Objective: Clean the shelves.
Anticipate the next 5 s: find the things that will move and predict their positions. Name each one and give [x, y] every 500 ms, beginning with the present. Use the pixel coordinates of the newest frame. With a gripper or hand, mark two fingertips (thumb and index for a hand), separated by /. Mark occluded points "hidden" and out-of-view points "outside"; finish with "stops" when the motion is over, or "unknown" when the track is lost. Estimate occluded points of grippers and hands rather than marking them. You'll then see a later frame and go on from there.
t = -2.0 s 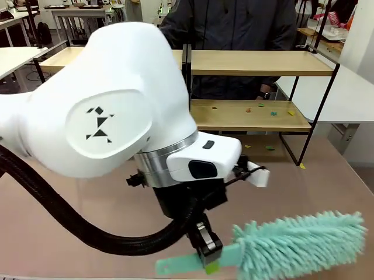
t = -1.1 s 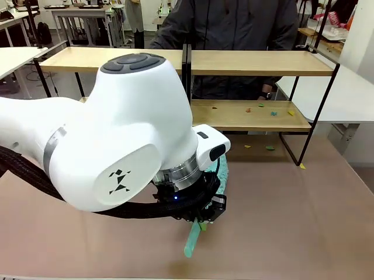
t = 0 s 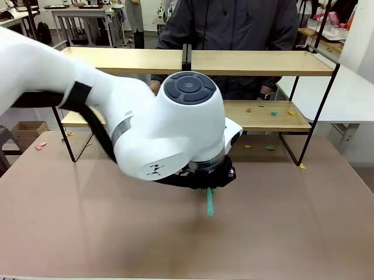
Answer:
turquoise microfiber duster: [210, 159] [223, 158] [242, 159] [255, 154] [268, 152] [281, 151] [284, 149] [284, 154] [282, 162] [221, 189] [169, 179]
teal microfiber duster: hidden hidden hidden hidden hidden [184, 121] [203, 90] hidden hidden [258, 93] [277, 95]
small yellow paper scrap: [248, 146] [248, 146] hidden hidden hidden hidden hidden hidden hidden [285, 148] [285, 148]
green paper scrap: [270, 148] [270, 148] hidden hidden hidden hidden hidden hidden hidden [290, 153] [290, 153]
hand on the left: [159, 96]/[155, 101] outside outside outside outside outside [186, 44]/[182, 51] outside outside [250, 76]/[245, 80] [259, 79]/[256, 83]
hand on the right: [253, 105]/[256, 111] [251, 106]/[254, 112] [249, 106]/[251, 112] outside [245, 108]/[248, 114] outside outside outside [253, 105]/[255, 111] outside outside
robot's left gripper: [212, 191]/[208, 191] [223, 191]/[219, 191] [247, 194]/[243, 194] [260, 186]/[256, 186] [275, 186]/[271, 186] [292, 185]/[288, 185] [295, 177]/[291, 177] [291, 173]/[286, 174] [272, 189]/[267, 189] [191, 214]/[188, 214] [121, 203]/[118, 202]

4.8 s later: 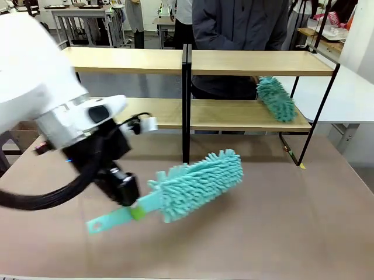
turquoise microfiber duster: [180, 190] [153, 162] [158, 174] [199, 183] [232, 174] [244, 159] [255, 155] [264, 152] [279, 151] [287, 148] [283, 152]
teal microfiber duster: [272, 96] [283, 94] [249, 87] [219, 115] hidden hidden hidden hidden [196, 124] [182, 122] [178, 123]
small dark paper scrap: hidden [286, 150] [286, 150] [286, 150] [286, 150] [286, 150] [286, 150] hidden hidden [341, 162] [341, 162]
blue paper scrap: hidden [300, 152] [300, 152] [300, 152] [300, 152] [300, 152] [300, 152] [300, 152] hidden [331, 155] [331, 155]
yellow paper scrap: hidden [282, 150] [282, 150] [282, 150] [282, 150] [282, 150] hidden hidden hidden [345, 163] [345, 163]
hand on the left: [258, 78]/[255, 83] [261, 79]/[257, 83] [229, 79]/[225, 84] [193, 96]/[189, 101] outside outside outside outside outside outside outside
robot's left gripper: [138, 217]/[135, 216] [117, 193]/[114, 192] [121, 203]/[118, 202] [163, 216]/[159, 215] [219, 198]/[215, 197] [237, 181]/[232, 180] [255, 187]/[251, 187] [270, 182]/[265, 181] [282, 181]/[278, 181] [296, 180]/[292, 180] [295, 166]/[290, 166]

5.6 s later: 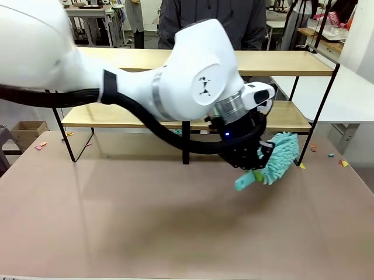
turquoise microfiber duster: [275, 160] [211, 176] [159, 177] [123, 163] [81, 158] [40, 152] [20, 147] [20, 149] [23, 156] [40, 194] [72, 196]
robot's left gripper: [260, 178]/[255, 178] [188, 194]/[185, 193] [107, 205]/[105, 203] [98, 194]/[95, 193] [80, 190]/[78, 189] outside outside outside outside outside [11, 218]/[13, 219]
robot's right gripper: outside outside outside outside outside outside outside outside outside [335, 127]/[335, 112] [317, 158]/[310, 141]

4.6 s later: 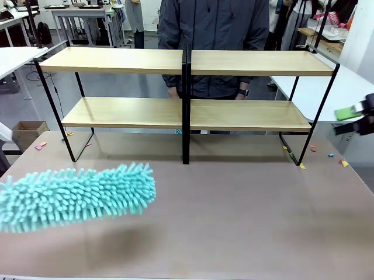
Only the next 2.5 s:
turquoise microfiber duster: [44, 203] [79, 195] [90, 193] [95, 196] stops
robot's left gripper: outside [19, 216]/[21, 216] [24, 201]/[34, 204] [27, 154]/[27, 157] [18, 120]/[30, 141] [14, 121]/[26, 141]
robot's right gripper: [326, 136]/[325, 119] [318, 156]/[312, 138] [321, 151]/[315, 132] stops

